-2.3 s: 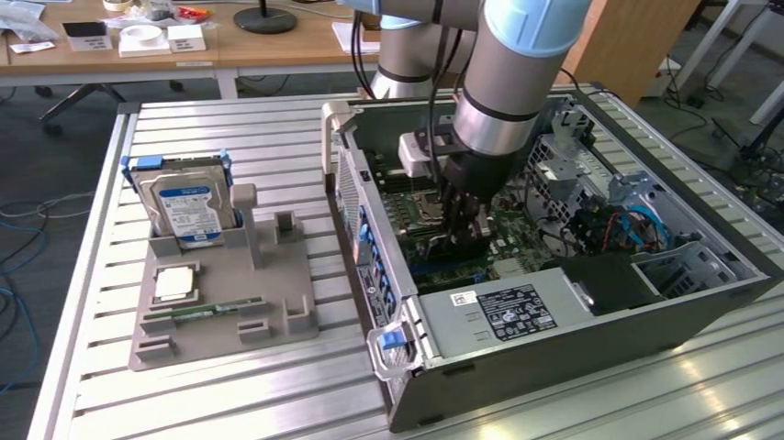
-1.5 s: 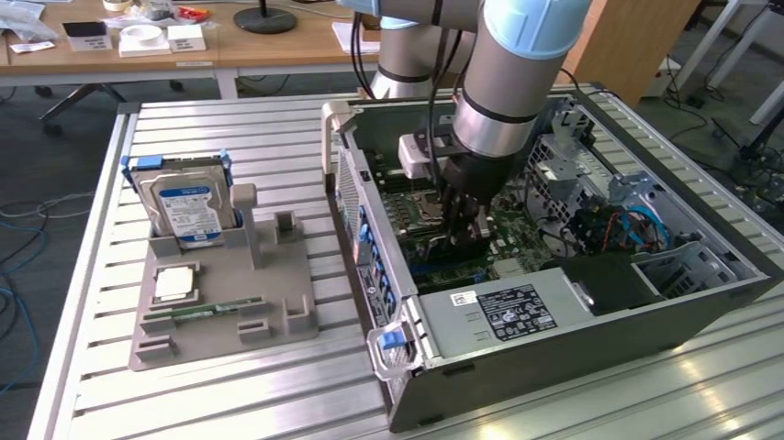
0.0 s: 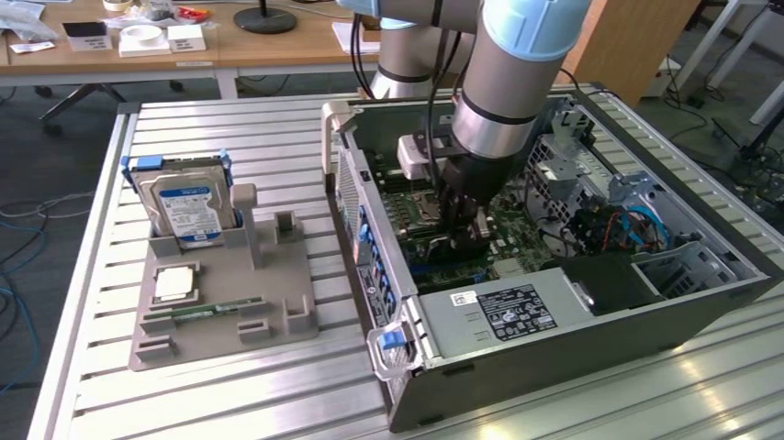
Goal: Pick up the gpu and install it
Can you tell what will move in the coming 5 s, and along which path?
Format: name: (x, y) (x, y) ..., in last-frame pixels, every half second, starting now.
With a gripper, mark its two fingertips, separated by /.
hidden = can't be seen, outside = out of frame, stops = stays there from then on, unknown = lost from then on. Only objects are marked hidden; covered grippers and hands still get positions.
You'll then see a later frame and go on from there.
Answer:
gripper: (444, 236)/(449, 248) (441, 226)/(453, 256) (441, 225)/(454, 256) (442, 222)/(455, 254) (443, 217)/(456, 249) (445, 212)/(458, 244) (446, 207)/(460, 239) (447, 203)/(461, 235) stops

